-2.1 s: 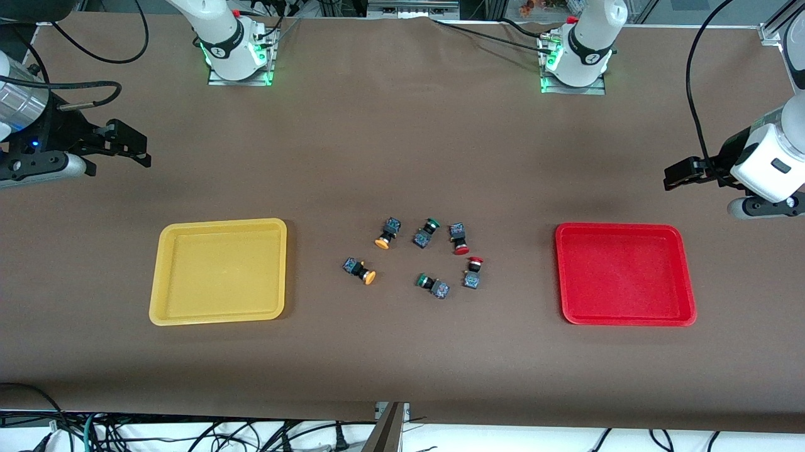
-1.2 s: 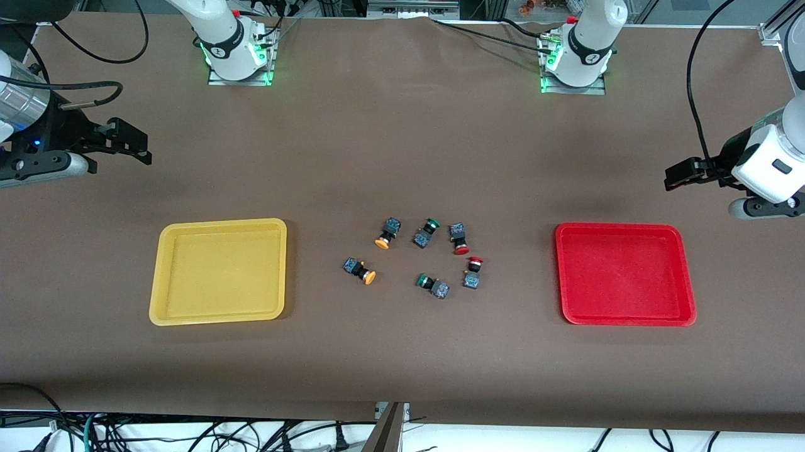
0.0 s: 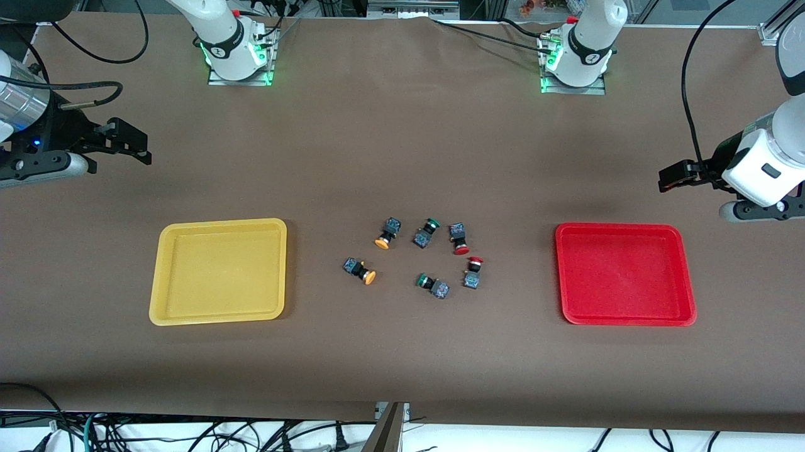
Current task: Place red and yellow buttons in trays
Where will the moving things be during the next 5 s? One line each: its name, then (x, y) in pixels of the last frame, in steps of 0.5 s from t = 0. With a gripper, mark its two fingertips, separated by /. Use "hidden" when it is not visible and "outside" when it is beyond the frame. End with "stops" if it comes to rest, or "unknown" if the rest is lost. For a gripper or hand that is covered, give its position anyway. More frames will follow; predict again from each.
yellow push button: (358, 270) (358, 270) (358, 270) (358, 270) (358, 270) (358, 270) (358, 270) (358, 270) (354, 272) (344, 276) (333, 280)
robot's left gripper: (661, 187)/(710, 183) (636, 193)/(684, 192) (564, 231)/(605, 236) (498, 264)/(534, 269) (466, 268)/(499, 275) (455, 272)/(488, 279) (463, 276)/(486, 282) (468, 280)/(482, 284) (553, 296)/(568, 302) (655, 280)/(669, 285) (654, 268)/(667, 273)
robot's right gripper: (97, 169)/(148, 161) (95, 169)/(145, 161) (94, 169)/(145, 161) (99, 179)/(149, 171) (155, 218)/(198, 210) (225, 245)/(263, 233) (307, 266)/(339, 250) (329, 263)/(359, 247) (345, 273)/(373, 254) (346, 277)/(371, 257) (337, 285)/(351, 275)

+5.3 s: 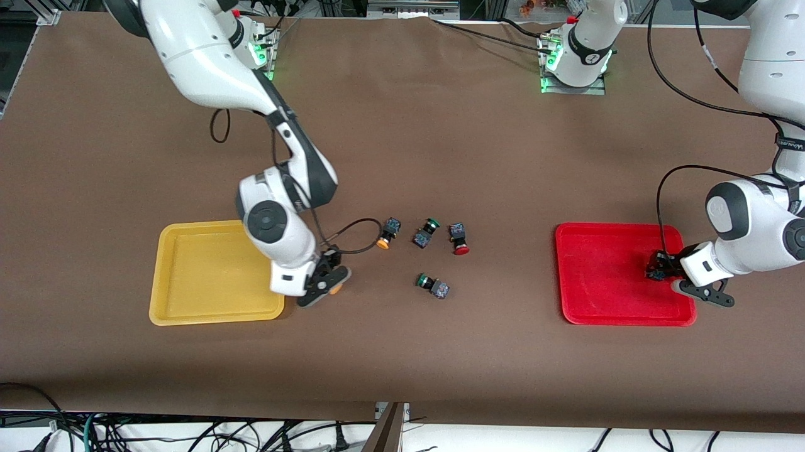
red push button: (458, 239) (458, 239) (458, 239) hidden hidden hidden hidden hidden (592, 275) stops
yellow push button: (327, 282) (277, 284) (226, 286) (217, 282) (229, 276) (238, 271) stops
yellow push button: (387, 232) (387, 232) (387, 232) (387, 232) (387, 232) (387, 232) (387, 232) (387, 232) (386, 234) (343, 244) (281, 254)
robot's left gripper: (648, 269)/(662, 274) (642, 273)/(669, 282) (565, 274)/(600, 280) (484, 256)/(518, 257) (453, 243)/(486, 241) (444, 237)/(477, 234) (448, 231)/(462, 229) (488, 256)/(502, 255) (577, 273)/(592, 276) (589, 262)/(603, 265) (587, 264)/(611, 270)
robot's right gripper: (315, 283)/(329, 273) (210, 283)/(227, 273) (208, 281)/(223, 273) (216, 282)/(234, 274) (211, 283)/(242, 272) (269, 263)/(304, 260) (351, 236)/(384, 243) (367, 232)/(396, 242) (379, 233)/(394, 238) (349, 240)/(363, 244) (254, 262)/(269, 262)

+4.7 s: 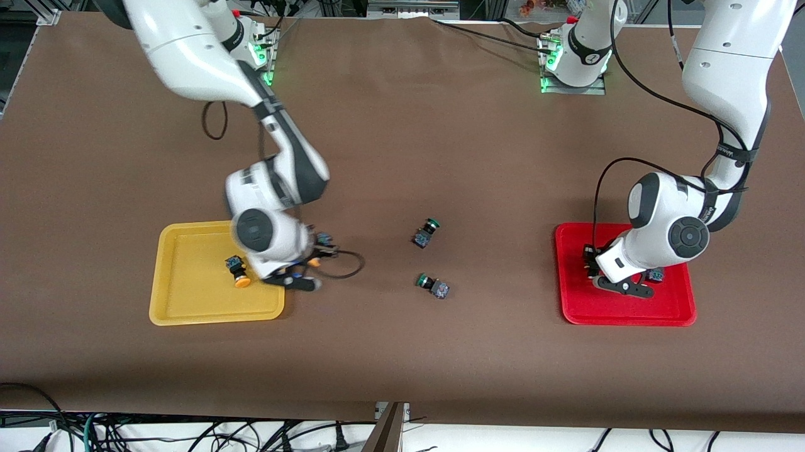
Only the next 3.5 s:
yellow push button: (320, 249) (258, 257) stops
robot's left gripper: (586, 259)/(600, 263) (589, 268)/(623, 275) (611, 261)/(651, 268) (643, 215)/(693, 220) (663, 176)/(717, 177) (653, 172)/(703, 171) stops
robot's right gripper: (313, 250)/(327, 253) (250, 260)/(266, 260) (226, 264)/(259, 265) (192, 256)/(232, 256) (149, 194)/(194, 192) (116, 178)/(163, 175) (113, 178)/(161, 174) (109, 177)/(158, 173)

